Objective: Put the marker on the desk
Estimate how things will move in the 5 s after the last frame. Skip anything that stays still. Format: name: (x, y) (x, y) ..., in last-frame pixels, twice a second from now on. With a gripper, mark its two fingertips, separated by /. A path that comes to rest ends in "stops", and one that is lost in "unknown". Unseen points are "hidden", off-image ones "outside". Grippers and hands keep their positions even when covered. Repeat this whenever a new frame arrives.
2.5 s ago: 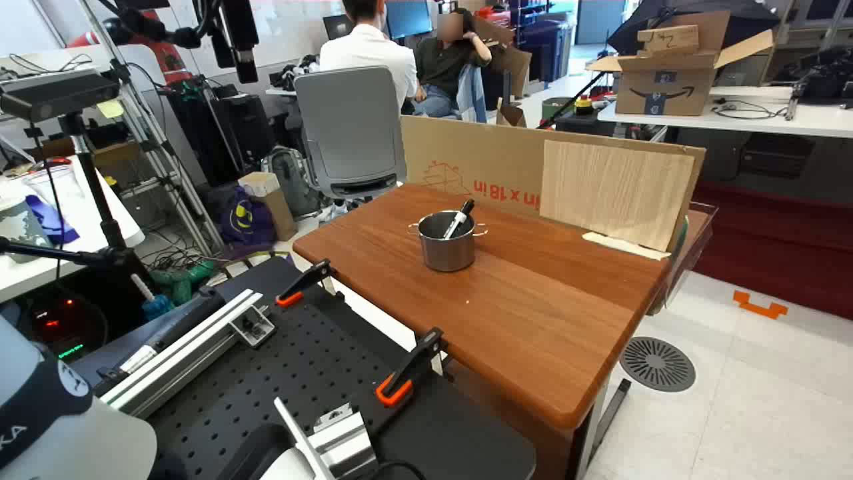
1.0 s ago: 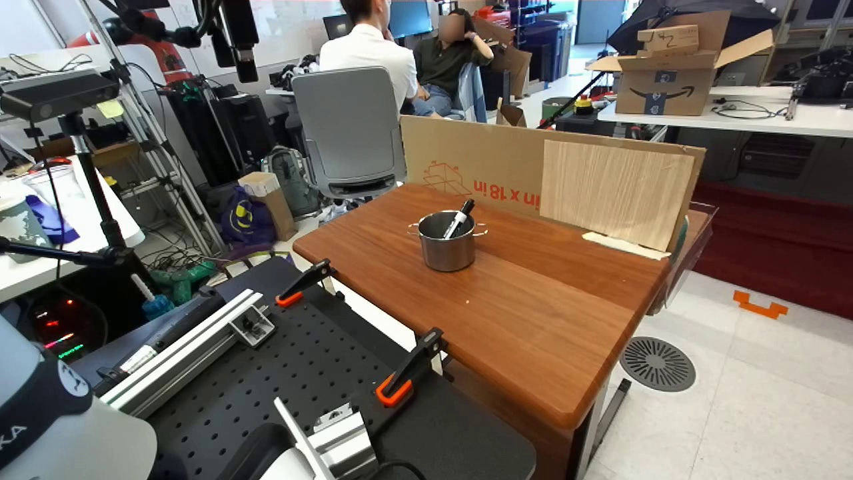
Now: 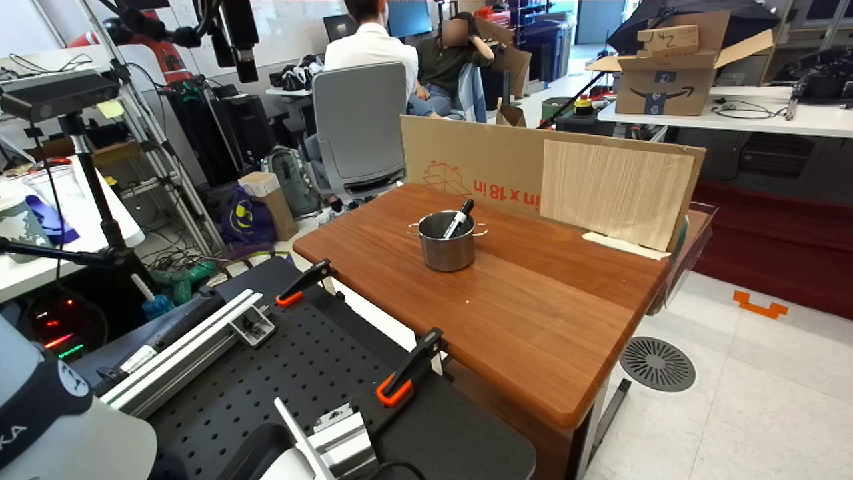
gripper: (250, 80)/(229, 67) (250, 80)/(229, 67) (250, 80)/(229, 67) (250, 80)/(229, 67) (250, 80)/(229, 67) (260, 83)/(240, 68) (325, 108)/(304, 91) (393, 136)/(369, 118) (445, 162)/(418, 144) (466, 189)/(439, 171) (470, 209)/(445, 191)

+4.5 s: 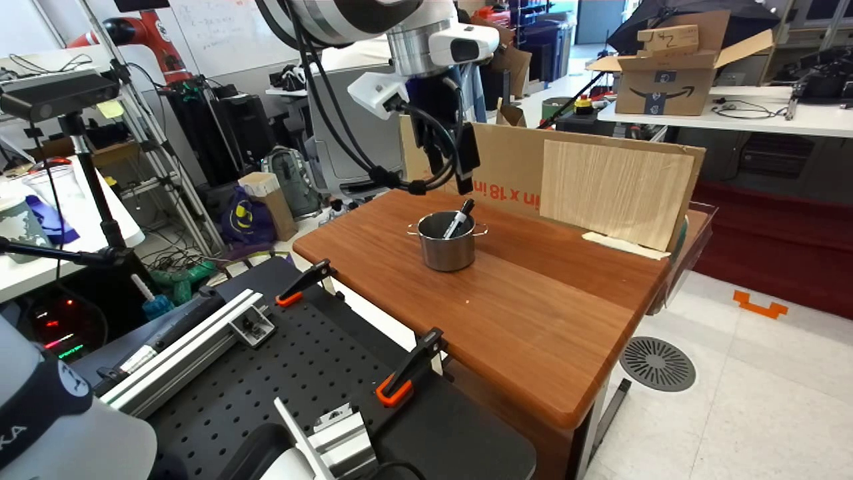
black and white Expo marker: (453, 227) (453, 227) (453, 227) (454, 227) (456, 228) (455, 229) (453, 229) (455, 229) (454, 211) (451, 187) (457, 155)
gripper: (466, 191)/(440, 173) (470, 210)/(445, 192) (468, 216)/(451, 203) (464, 213)/(460, 210) (464, 212)/(464, 212) (472, 212)/(460, 203) (480, 214)/(455, 196) (477, 217)/(462, 206) (472, 216)/(467, 212) (464, 196)/(459, 193) (478, 132)/(472, 130)

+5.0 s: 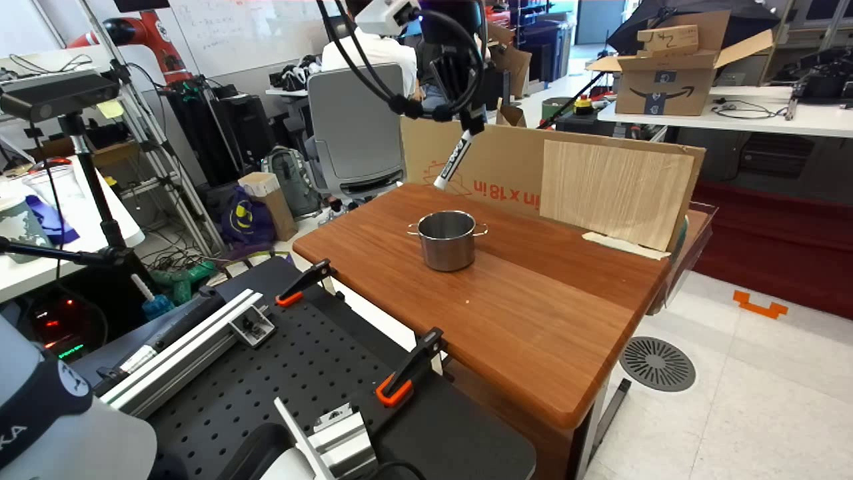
black and white Expo marker: (457, 155) (477, 186) (500, 243) (509, 266) (514, 277) (521, 288) (538, 295) (544, 294) stops
gripper: (478, 132)/(472, 130) (504, 164)/(497, 161) (532, 223)/(523, 217) (539, 249)/(532, 242) (544, 264)/(537, 257) (554, 284)/(547, 277) (571, 295)/(564, 288) (582, 298)/(565, 280) (625, 293)/(588, 259) (671, 261)/(626, 227) (665, 248)/(619, 215)

